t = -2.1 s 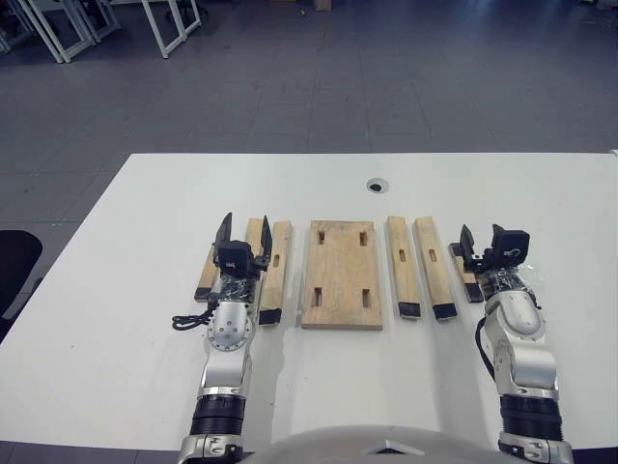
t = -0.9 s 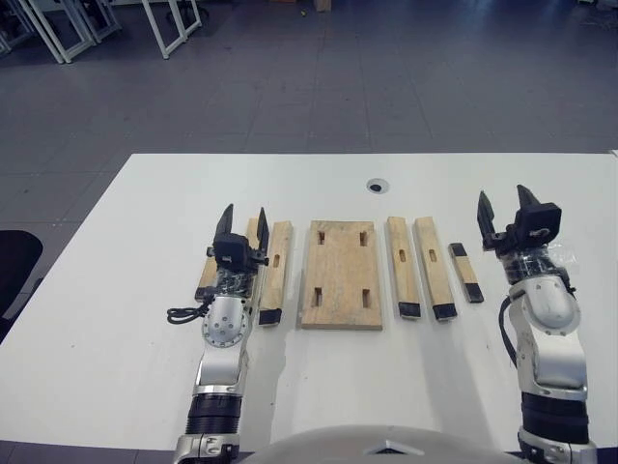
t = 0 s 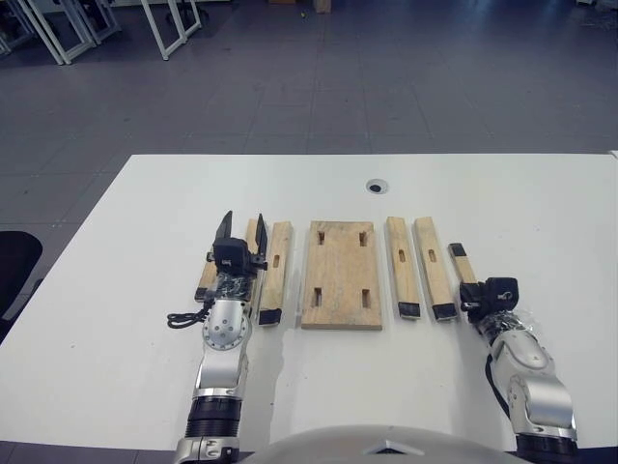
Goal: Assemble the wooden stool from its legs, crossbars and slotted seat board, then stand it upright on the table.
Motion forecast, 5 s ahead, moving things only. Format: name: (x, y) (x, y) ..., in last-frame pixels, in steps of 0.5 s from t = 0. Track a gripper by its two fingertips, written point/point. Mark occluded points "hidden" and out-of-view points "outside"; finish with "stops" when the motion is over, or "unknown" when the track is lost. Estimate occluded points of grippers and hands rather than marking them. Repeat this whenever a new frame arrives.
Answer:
short wooden crossbar: (465, 273) (444, 250) (359, 228) (348, 241) (325, 238) (274, 235) (229, 242) (228, 244) (226, 235) stops
left gripper: (231, 211)/(261, 214) (266, 212)/(284, 214) (343, 212)/(335, 218) (340, 212)/(330, 218) (312, 209)/(304, 216) (260, 208)/(252, 214) (220, 218)/(211, 220) (225, 222)/(216, 221) (221, 209)/(217, 206) (196, 186)/(222, 185) (198, 163)/(231, 161)
right gripper: (462, 284)/(481, 282) (444, 266)/(461, 261) (372, 250)/(384, 233) (362, 263)/(373, 245) (364, 272)/(378, 249) (372, 278)/(388, 253) (378, 282)/(394, 259) stops

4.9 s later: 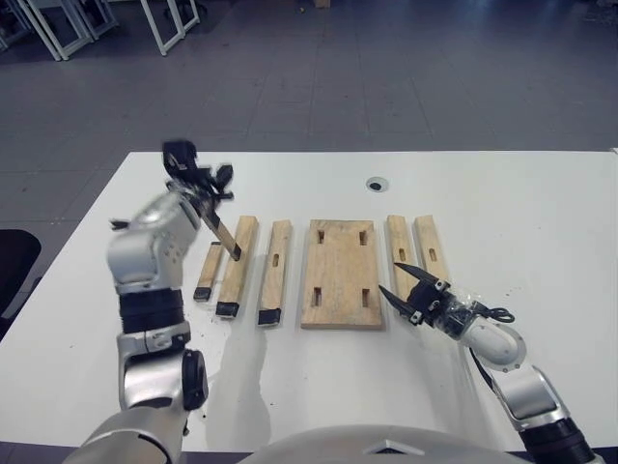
short wooden crossbar: (222, 233) (223, 232) (224, 233) (229, 231) (245, 186) (273, 125) (312, 132) (332, 138) (323, 143) (367, 173) (380, 169)
slotted wooden leg: (238, 266) (238, 266) (238, 266) (241, 264) (268, 222) (319, 169) (363, 185) (387, 196) (381, 201) (416, 202) (424, 193)
left gripper: (197, 168)/(231, 165) (201, 143)/(233, 144) (190, 220)/(229, 222) (220, 278)/(249, 283) (250, 253)/(266, 255) (290, 214)/(300, 216) (307, 233)/(318, 243) (321, 241)/(328, 256) (330, 231)/(327, 249) (287, 231)/(304, 245) (301, 280)/(320, 297)
right gripper: (379, 285)/(394, 263) (380, 285)/(395, 263) (380, 290)/(396, 268) (382, 285)/(400, 263) (378, 253)/(397, 238) (367, 215)/(385, 210) (366, 214)/(385, 210) (362, 213)/(383, 211) (355, 216)/(376, 213) (384, 224)/(401, 214) (391, 218)/(410, 204)

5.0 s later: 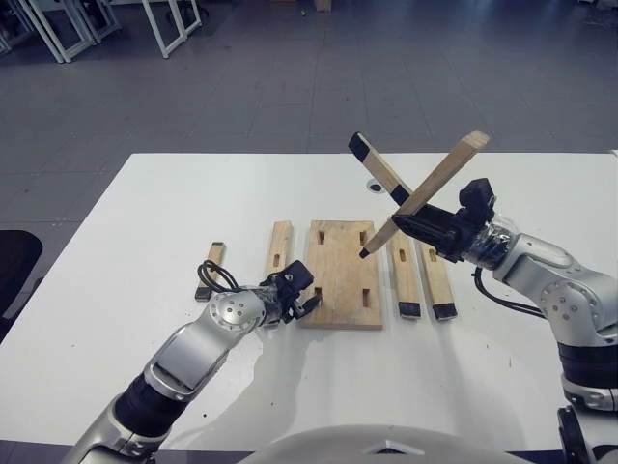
short wooden crossbar: (380, 169) (376, 173) (362, 195) (355, 197) (374, 203) (363, 210) (360, 203) (357, 195) (365, 197) (368, 199) (374, 204)
slotted wooden leg: (424, 193) (422, 192) (407, 212) (396, 218) (414, 225) (403, 228) (400, 217) (397, 207) (406, 208) (409, 211) (417, 217)
slotted wooden seat board: (342, 275) (332, 291) (314, 297) (318, 296) (320, 298) (323, 296) (326, 290) (329, 284) (334, 286) (336, 288) (340, 292)
slotted wooden leg: (403, 267) (403, 267) (403, 267) (405, 268) (405, 268) (405, 268) (405, 268) (405, 268) (409, 269) (409, 269) (415, 270)
left gripper: (301, 280)/(320, 297) (288, 294)/(302, 310) (266, 278)/(276, 298) (270, 276)/(281, 294) (273, 274)/(284, 291) (274, 275)/(286, 291) (279, 274)/(291, 290) (284, 274)/(295, 289) (288, 273)/(301, 289) (288, 275)/(302, 291) (292, 277)/(305, 293)
right gripper: (391, 218)/(410, 204) (390, 219)/(409, 204) (382, 237)/(400, 219) (371, 240)/(390, 222) (389, 246)/(407, 230) (379, 252)/(397, 236) (377, 241)/(395, 226) (376, 229)/(393, 216) (387, 231)/(408, 217) (433, 187)/(458, 176) (430, 17)/(458, 14)

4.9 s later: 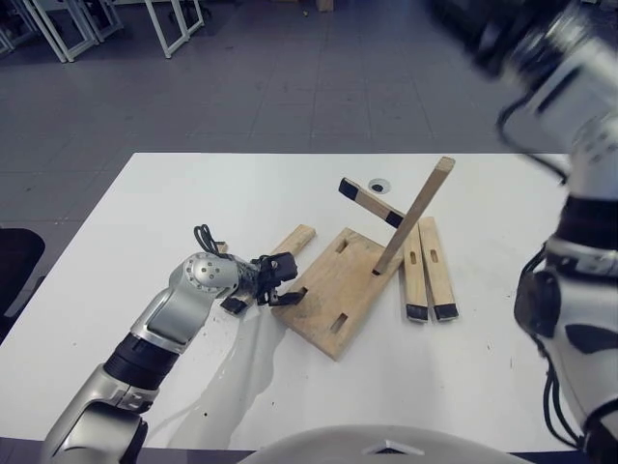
short wooden crossbar: (372, 203) (384, 206) (338, 176) (359, 170) (359, 169) (363, 169) (364, 169) (364, 169) (364, 169) (364, 169) (360, 176)
slotted wooden leg: (414, 216) (426, 222) (377, 183) (400, 174) (400, 173) (400, 163) (401, 160) (401, 160) (401, 160) (401, 160) (395, 165)
slotted wooden seat board: (339, 292) (345, 291) (320, 262) (348, 258) (348, 257) (374, 256) (384, 255) (384, 255) (384, 255) (384, 255) (383, 261)
slotted wooden leg: (413, 270) (422, 271) (418, 270) (417, 270) (417, 270) (432, 267) (441, 265) stops
slotted wooden leg: (436, 268) (441, 268) (438, 268) (442, 269) (476, 206) (477, 93) (415, 107) (357, 160) (324, 177) (298, 185) (282, 196)
left gripper: (291, 278)/(304, 295) (295, 272)/(310, 287) (275, 254)/(291, 266) (306, 259)/(323, 268) (296, 259)/(313, 268) (328, 263)/(348, 277) (331, 221)/(353, 235) (342, 192)/(358, 193) (331, 187)/(344, 185) (312, 185)/(324, 185) (300, 192)/(312, 194)
right gripper: (432, 5)/(459, 0) (422, 68)/(455, 69) (453, 228)/(488, 228) (438, 299)/(467, 297) (466, 233)/(496, 234) (464, 132)/(497, 133) (419, 161)/(445, 158) (385, 219)/(402, 209) (381, 249)/(392, 234) (382, 273)/(389, 253) (388, 286)/(394, 265)

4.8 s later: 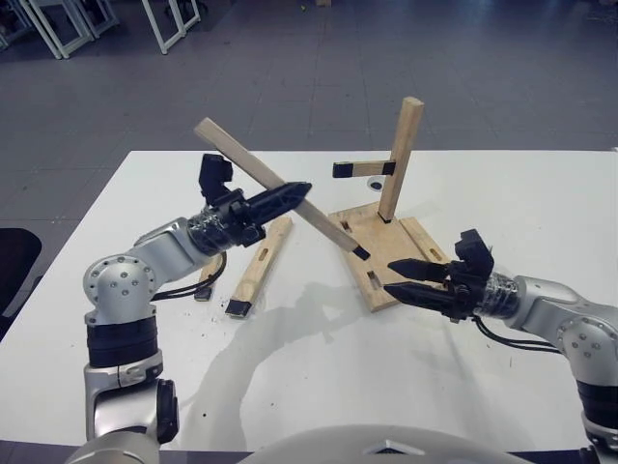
short wooden crossbar: (364, 169) (353, 186) (342, 203) (342, 206) (341, 206) (338, 208) (332, 205) (350, 205) (379, 206) stops
slotted wooden leg: (401, 160) (387, 172) (373, 183) (371, 187) (372, 188) (370, 189) (363, 186) (380, 184) (409, 183) (417, 186) (415, 186)
slotted wooden seat board: (384, 255) (381, 270) (377, 285) (378, 289) (377, 290) (374, 292) (370, 288) (384, 285) (404, 285) stops
slotted wooden leg: (282, 189) (282, 207) (282, 224) (290, 226) (296, 224) (297, 221) (295, 221) (315, 217) (344, 212) stops
left gripper: (300, 185)/(312, 185) (300, 203)/(313, 208) (300, 221)/(314, 231) (307, 223)/(320, 234) (312, 221)/(326, 232) (311, 220)/(327, 233) (307, 220)/(324, 233) (325, 218)/(342, 230) (351, 214)/(367, 227) stops
right gripper: (383, 287)/(387, 265) (396, 285)/(404, 265) (409, 283)/(421, 265) (412, 283)/(425, 266) (411, 286)/(423, 265) (408, 289)/(418, 260) (413, 197)/(442, 170) (390, 177)/(412, 146) (357, 197)/(363, 161) (361, 194)/(371, 159) (420, 145)/(444, 110)

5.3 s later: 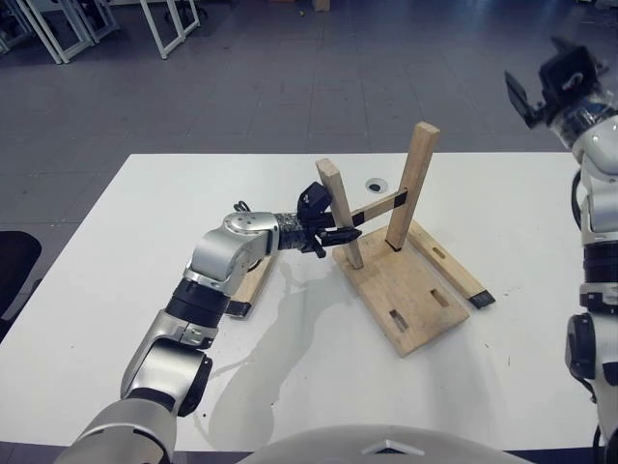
short wooden crossbar: (378, 208) (374, 212) (369, 213) (370, 211) (365, 217) stops
slotted wooden leg: (412, 187) (410, 190) (405, 190) (406, 188) (409, 204) stops
slotted wooden seat board: (400, 290) (393, 296) (392, 295) (392, 295) (368, 304) stops
slotted wooden leg: (340, 214) (334, 217) (330, 218) (330, 217) (321, 210) stops
short wooden crossbar: hidden hidden hidden (210, 272) (210, 272) (212, 267) (216, 266) (219, 264) (197, 151) (323, 113) (356, 123)
left gripper: (347, 218)/(362, 233) (342, 219)/(356, 236) (338, 221)/(352, 236) (302, 243)/(320, 262) (191, 255)/(225, 264) (181, 276)/(215, 283) (201, 267)/(233, 272) (206, 275)/(226, 276) (182, 181)/(206, 185) (285, 143)/(307, 162) (315, 146)/(336, 168)
right gripper: (505, 72)/(552, 38) (413, 197)/(429, 167) (407, 219)/(429, 202) (425, 273)/(443, 251) (403, 296)/(417, 270) (397, 281)/(414, 255) (396, 278)/(412, 252) (395, 257)/(413, 230) (383, 214)/(400, 190) (381, 101)/(400, 101) (378, 61)/(389, 75)

